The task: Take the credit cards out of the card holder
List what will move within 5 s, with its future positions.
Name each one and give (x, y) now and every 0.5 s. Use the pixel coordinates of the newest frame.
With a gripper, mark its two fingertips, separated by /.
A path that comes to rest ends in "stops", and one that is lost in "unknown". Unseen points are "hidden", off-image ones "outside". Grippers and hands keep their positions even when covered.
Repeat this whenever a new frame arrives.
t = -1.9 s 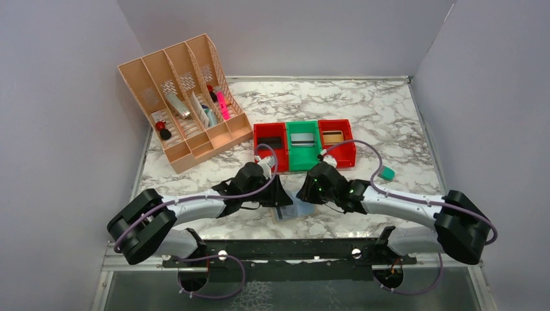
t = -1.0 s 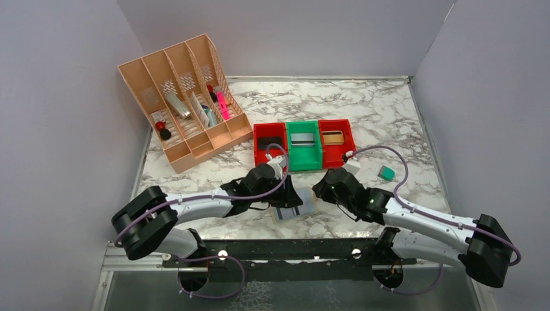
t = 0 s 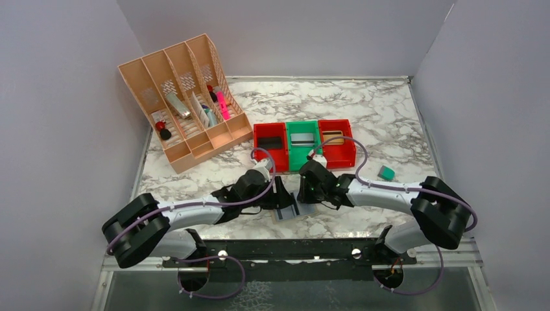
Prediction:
robot's left gripper: (284, 202)/(295, 202) (287, 204)/(299, 204) (291, 205)/(297, 205) (294, 207)/(295, 207) (293, 207)/(293, 207) (292, 207)/(293, 207) (292, 206)/(298, 204) (294, 206)/(294, 206) (294, 206)/(294, 206) (294, 204)/(294, 204) (290, 203)/(291, 203)

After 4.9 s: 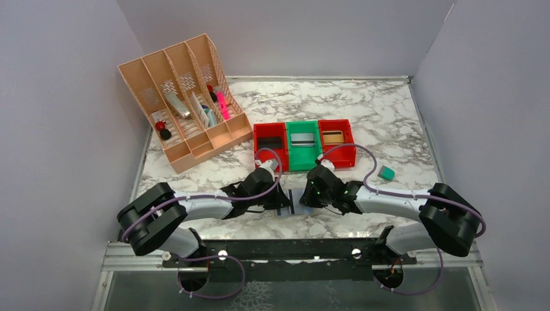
grey credit card with black stripe: (285, 203) (285, 203) (285, 202) (283, 200) (281, 191) (273, 182) (275, 182) (285, 188) (287, 187) (296, 175) (305, 163)
robot's left gripper: (291, 203)/(291, 203) (288, 203)/(294, 203) (293, 203)/(295, 203) (291, 202)/(291, 202) (280, 188)/(280, 188) (271, 182)/(271, 182) (276, 189)/(276, 189) (281, 189)/(281, 189) (282, 189)/(283, 189) (269, 181)/(284, 184) (237, 161)/(261, 165)
robot's right gripper: (301, 201)/(304, 201) (299, 201)/(302, 201) (299, 200)/(303, 201) (302, 202)/(306, 203) (301, 197)/(305, 197) (299, 191)/(309, 191) (291, 185)/(300, 185) (288, 188)/(292, 188) (288, 190)/(288, 190) (294, 190)/(294, 190) (310, 165)/(310, 165)

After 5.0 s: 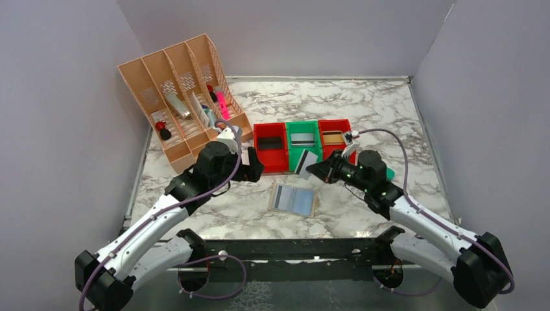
grey credit card with black stripe: (305, 164) (306, 145) (306, 133) (303, 137) hidden hidden hidden hidden hidden hidden hidden
robot's left gripper: (240, 162)/(263, 166) (221, 163)/(246, 166) stops
robot's right gripper: (308, 167)/(308, 167) (311, 146)/(311, 146) (307, 135)/(307, 135) (309, 136)/(309, 136) (307, 136)/(308, 134) (307, 138)/(309, 134) (304, 142)/(309, 133) (299, 140)/(305, 136) (299, 155)/(304, 154) (300, 150)/(305, 149) (299, 146)/(305, 146)

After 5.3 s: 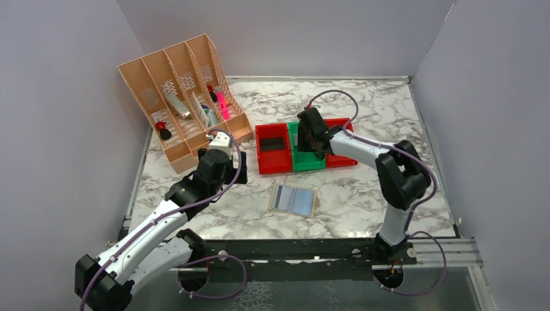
robot's left gripper: (220, 164)/(245, 167) (222, 165)/(247, 168) (230, 169)/(253, 173) (261, 190)/(270, 192) (271, 199)/(277, 200) (274, 206)/(277, 206) (274, 206)/(277, 206) (274, 206)/(277, 207) (274, 206)/(276, 207) (273, 205)/(277, 205) (286, 199)/(291, 200)
robot's right gripper: (299, 146)/(307, 146) (294, 169)/(302, 169) (286, 195)/(292, 195) (285, 197)/(289, 198) (285, 198)/(287, 198) (284, 198)/(286, 199) (286, 199)/(286, 199) (287, 203)/(288, 203) (293, 202)/(293, 202) stops

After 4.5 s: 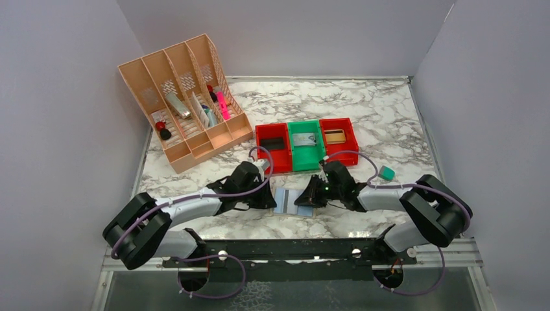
grey credit card with black stripe: (290, 202) (290, 202) (290, 202) (291, 202) (294, 200) (293, 201) (293, 201) (293, 201) (295, 199) (299, 194) (300, 192)
robot's left gripper: (273, 205)/(277, 205) (286, 200)/(291, 201) (283, 205)/(285, 206) (282, 205)/(285, 206) (280, 205)/(285, 206) (284, 198)/(293, 200) (285, 207)/(288, 207) (285, 207)/(287, 207) (280, 206)/(282, 206) (276, 199)/(279, 199) (267, 198)/(277, 200)
robot's right gripper: (296, 203)/(297, 204) (294, 203)/(296, 204) (293, 204)/(295, 206) (296, 204)/(296, 204) (301, 202)/(301, 202) (298, 205)/(298, 205) (297, 204)/(298, 205) (295, 204)/(296, 205) (298, 201)/(298, 201) (301, 196)/(301, 196) (303, 192)/(303, 192)

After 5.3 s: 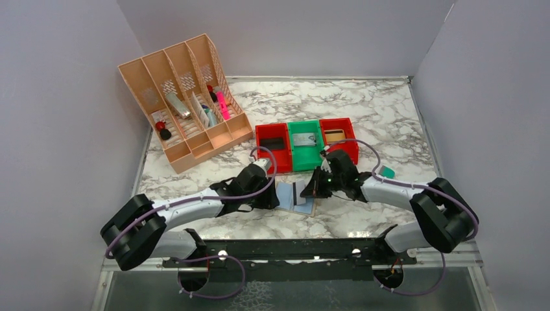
grey credit card with black stripe: (299, 193) (294, 192) (306, 177) (317, 158) (318, 147) hidden hidden hidden hidden hidden (304, 140)
robot's left gripper: (269, 202)/(279, 204) (273, 210)/(277, 211) (266, 202)/(273, 203) (240, 175)/(265, 181) (220, 170)/(246, 172) stops
robot's right gripper: (302, 195)/(302, 195) (296, 194)/(296, 194) (307, 180)/(307, 180) (323, 165)/(323, 165) (316, 146)/(316, 146) (309, 141)/(309, 141) (305, 134)/(305, 134) (305, 139)/(306, 137) (306, 142)/(307, 137) (305, 143)/(307, 135) (301, 132)/(313, 121)

